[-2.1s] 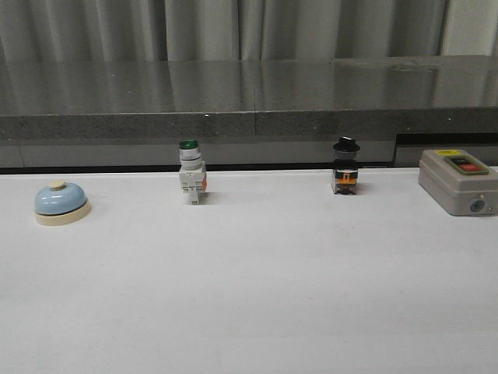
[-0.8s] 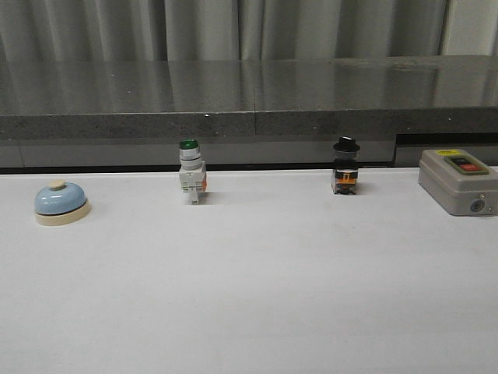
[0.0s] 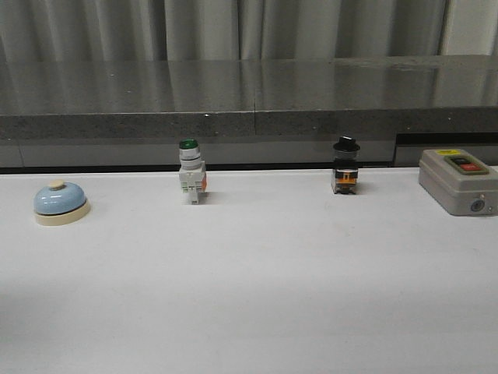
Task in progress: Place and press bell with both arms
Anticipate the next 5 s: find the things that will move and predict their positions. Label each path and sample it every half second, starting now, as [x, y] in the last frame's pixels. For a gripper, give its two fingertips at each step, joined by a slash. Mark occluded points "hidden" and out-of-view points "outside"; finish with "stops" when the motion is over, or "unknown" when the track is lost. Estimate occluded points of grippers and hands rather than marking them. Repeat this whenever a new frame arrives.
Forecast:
blue bell with cream base: [61, 204] [61, 204] [61, 204] [61, 204] [60, 203] [79, 195] [179, 156] [244, 213] [250, 233] [248, 242] [250, 242]
robot's left gripper: outside outside [27, 123]/[81, 123] [41, 184]/[91, 186] [47, 211]/[92, 214] [53, 194]/[88, 196] [161, 150]/[196, 157] [239, 210]/[274, 224] [243, 233]/[278, 249] [235, 239]/[281, 261] [239, 170]/[289, 185]

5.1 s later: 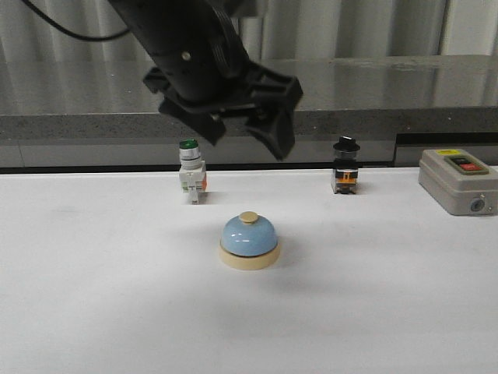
robot's left gripper: [230, 137]/[281, 147] [43, 73]/[100, 72] outside outside stops

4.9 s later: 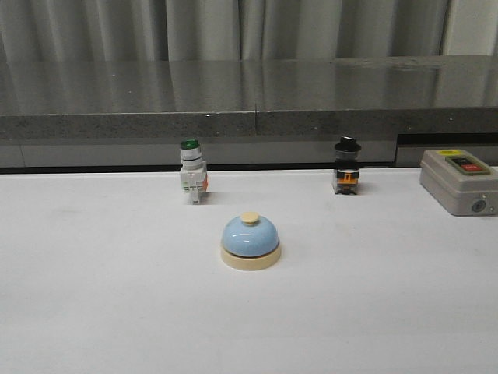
robot's right gripper: outside outside outside [327, 152]/[327, 152] [253, 186]/[253, 186] [246, 203]/[246, 203] [246, 215]/[246, 215] [289, 83]/[289, 83] outside outside outside

